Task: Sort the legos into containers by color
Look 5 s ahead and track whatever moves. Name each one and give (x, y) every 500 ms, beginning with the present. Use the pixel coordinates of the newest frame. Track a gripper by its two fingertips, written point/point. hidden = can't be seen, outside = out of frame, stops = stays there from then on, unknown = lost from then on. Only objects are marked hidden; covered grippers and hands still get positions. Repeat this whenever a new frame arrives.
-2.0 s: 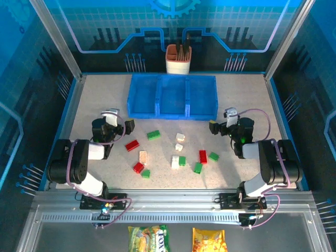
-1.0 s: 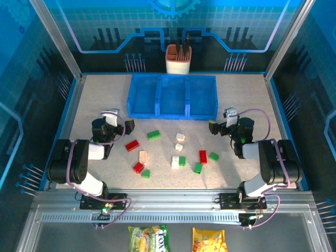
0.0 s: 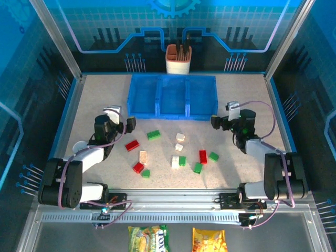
red lego brick: (203, 156) (203, 156) (203, 156) (203, 156) (203, 156) (203, 156) (202, 156) (198, 150) (195, 129) (198, 115) (200, 105)
robot's left gripper: (115, 115)/(133, 117) (111, 119)/(129, 118) (109, 123)/(128, 120) (110, 126)/(129, 126) stops
robot's right gripper: (214, 116)/(230, 112) (207, 127)/(223, 124) (200, 143)/(215, 141) (200, 155)/(211, 154) (199, 157)/(208, 156) (198, 159)/(206, 158) (199, 158)/(205, 158) (195, 151)/(202, 151) (192, 131)/(198, 131) (195, 116)/(201, 116) (196, 107)/(202, 107)

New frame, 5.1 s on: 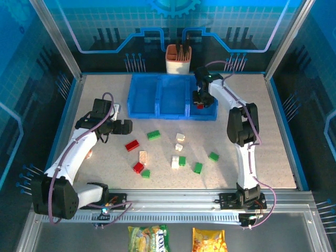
robot's left gripper: (110, 125)/(129, 127) (110, 126)/(129, 127) (110, 126)/(129, 127) (110, 126)/(129, 127) (112, 127)/(130, 128) (119, 131)/(137, 132) (133, 140)/(146, 140) (137, 154)/(148, 153) (138, 160)/(148, 159) (140, 161)/(147, 161) (141, 157)/(147, 157)
robot's right gripper: (197, 105)/(202, 105) (197, 104)/(202, 104) (196, 105)/(202, 105) (196, 106)/(202, 105) (197, 101)/(204, 100) (200, 109)/(207, 108) (203, 126)/(210, 126) (206, 132)/(214, 132) (207, 135)/(215, 134) stops

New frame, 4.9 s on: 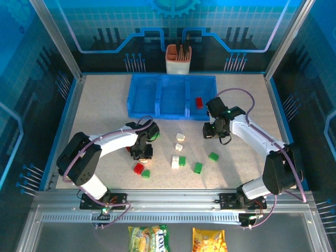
long cream lego brick: (144, 156) (144, 142) (143, 123) (144, 108) (145, 101) stops
robot's left gripper: (141, 159)/(147, 159) (142, 145)/(148, 145) (140, 124)/(146, 124) (140, 110)/(145, 110) (144, 102)/(149, 103) (140, 105)/(145, 105) (141, 105)/(147, 105) (140, 104)/(148, 104) (138, 102)/(146, 102) (131, 110)/(139, 110) (122, 121)/(132, 121)
robot's right gripper: (207, 135)/(214, 135) (208, 136)/(216, 136) (211, 136)/(219, 136) (213, 140)/(222, 140) (220, 144)/(229, 144) (221, 145)/(230, 145) (221, 147)/(230, 147) (219, 146)/(228, 146) (210, 145)/(219, 144) (200, 145)/(208, 143) (197, 156)/(206, 156)

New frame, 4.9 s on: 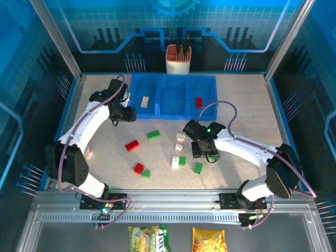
small green lego brick: (198, 168) (198, 168) (198, 168) (197, 168) (197, 168) (196, 168) (193, 168) (181, 155) (176, 136) (175, 117) (174, 108)
robot's left gripper: (123, 118)/(133, 118) (120, 123)/(129, 123) (120, 123)/(129, 123) (120, 124)/(130, 123) (121, 124)/(130, 124) (121, 124)/(130, 124) (122, 124)/(131, 124) (125, 125)/(134, 125) (129, 125)/(138, 125) (132, 127)/(141, 127) (133, 127)/(141, 127)
robot's right gripper: (198, 154)/(206, 153) (197, 162)/(206, 163) (193, 166)/(203, 167) (193, 167)/(202, 169) (192, 168)/(202, 169) (192, 169)/(200, 170) (192, 169)/(198, 170) (179, 156)/(185, 157) (173, 137)/(179, 137) (174, 118)/(180, 118) (169, 106)/(175, 106)

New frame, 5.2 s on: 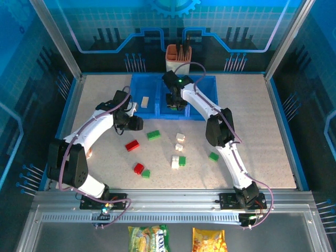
robot's left gripper: (132, 127)/(141, 127) (130, 126)/(138, 127) (128, 126)/(137, 126) (129, 126)/(137, 126) (130, 124)/(139, 125) (130, 133)/(139, 134) (147, 147)/(156, 149) (172, 143)/(181, 145) (176, 144)/(185, 148) (175, 147)/(183, 150) (177, 146)/(182, 148)
robot's right gripper: (171, 107)/(177, 107) (170, 102)/(176, 103) (168, 104)/(175, 105) (167, 104)/(176, 104) (166, 97)/(175, 98) (170, 104)/(180, 105) (183, 117)/(193, 118) (206, 118)/(216, 120) (223, 123)/(233, 126) stops

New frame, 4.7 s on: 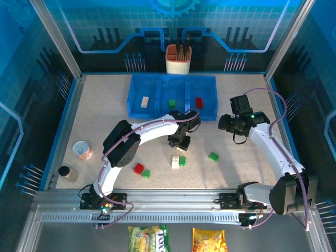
small white lego brick: (179, 148) (179, 147) (163, 134) (149, 123) (145, 113) (141, 106) (142, 107) stops
robot's left gripper: (176, 146)/(183, 149) (176, 146)/(182, 148) (168, 136)/(174, 137) (142, 122)/(148, 123) (135, 112)/(142, 113) (138, 104)/(144, 105) (139, 109)/(145, 110) (140, 110)/(146, 111) (139, 110)/(146, 110) (137, 107)/(145, 107) (131, 112)/(139, 112)
robot's right gripper: (222, 125)/(232, 128) (222, 125)/(232, 128) (221, 125)/(231, 128) (220, 125)/(230, 128) (221, 126)/(231, 128) (224, 126)/(234, 129) (224, 127)/(234, 130) (224, 127)/(234, 130) (224, 127)/(234, 130) (219, 129)/(230, 132) (212, 135)/(222, 138)

